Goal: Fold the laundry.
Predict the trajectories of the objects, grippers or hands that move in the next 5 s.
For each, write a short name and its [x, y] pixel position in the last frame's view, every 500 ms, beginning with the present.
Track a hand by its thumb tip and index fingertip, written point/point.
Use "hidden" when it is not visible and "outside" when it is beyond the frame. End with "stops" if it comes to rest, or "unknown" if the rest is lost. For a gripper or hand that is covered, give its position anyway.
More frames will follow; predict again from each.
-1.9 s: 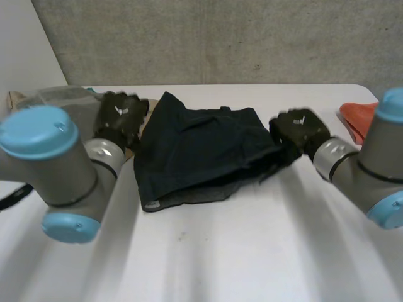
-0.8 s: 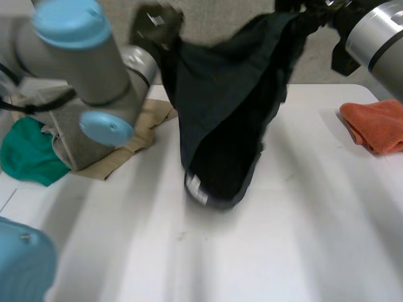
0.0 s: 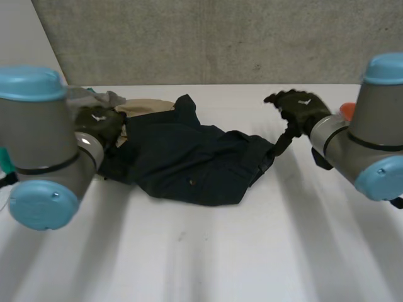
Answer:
dark navy shorts: [186, 158] [186, 159] [192, 157] [189, 100] [184, 71] [191, 154] [191, 154] [192, 152] [192, 136] [200, 98] [205, 13]
left robot hand: [115, 154]/[125, 129] [108, 133]/[127, 80] [133, 144]/[153, 109] [148, 150]/[169, 126] outside [102, 179]/[116, 131] [113, 200]/[130, 157] [125, 195]/[140, 168] [120, 155]/[129, 131] [66, 19]/[76, 3] outside
right robot hand: [275, 154]/[264, 101] [264, 156]/[245, 113] [240, 132]/[224, 102] [225, 118]/[212, 96] outside [264, 192]/[246, 138] [260, 202]/[246, 155] [256, 199]/[245, 170] [270, 157]/[260, 135] [312, 22]/[298, 5] outside

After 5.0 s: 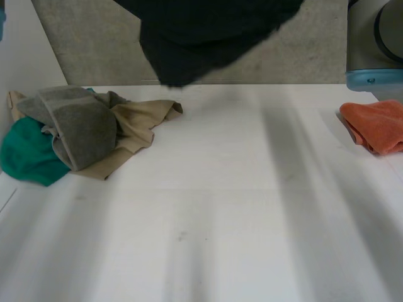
dark navy shorts: [205, 13] [207, 137] [215, 197] [215, 201] [215, 203] [215, 204] [215, 204] [212, 203] [208, 201] [205, 200] [204, 200]
left robot hand: outside [136, 164]/[150, 139] [125, 247]/[151, 223] [139, 193]/[160, 168] [156, 176]/[178, 148] [161, 157]/[181, 132] [153, 160]/[172, 135] [143, 159]/[160, 137] [134, 139]/[146, 121] [130, 134]/[140, 119] [132, 153]/[145, 136]
right robot hand: outside [290, 148]/[279, 128] [318, 233]/[294, 207] [313, 235]/[287, 206] [312, 235]/[284, 205] [313, 236]/[285, 206] [313, 236]/[284, 206] [312, 236]/[283, 205] [312, 236]/[283, 201] stops

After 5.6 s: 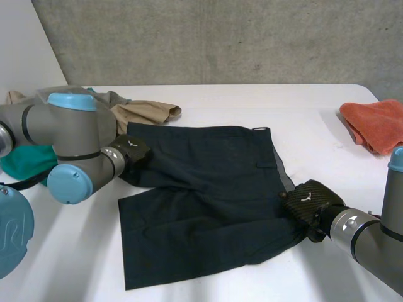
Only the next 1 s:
left robot hand: [134, 175]/[151, 157] [119, 186]/[139, 153] [104, 198]/[126, 148]
right robot hand: [312, 238]/[282, 200] [307, 225]/[279, 190] [301, 211]/[276, 179]

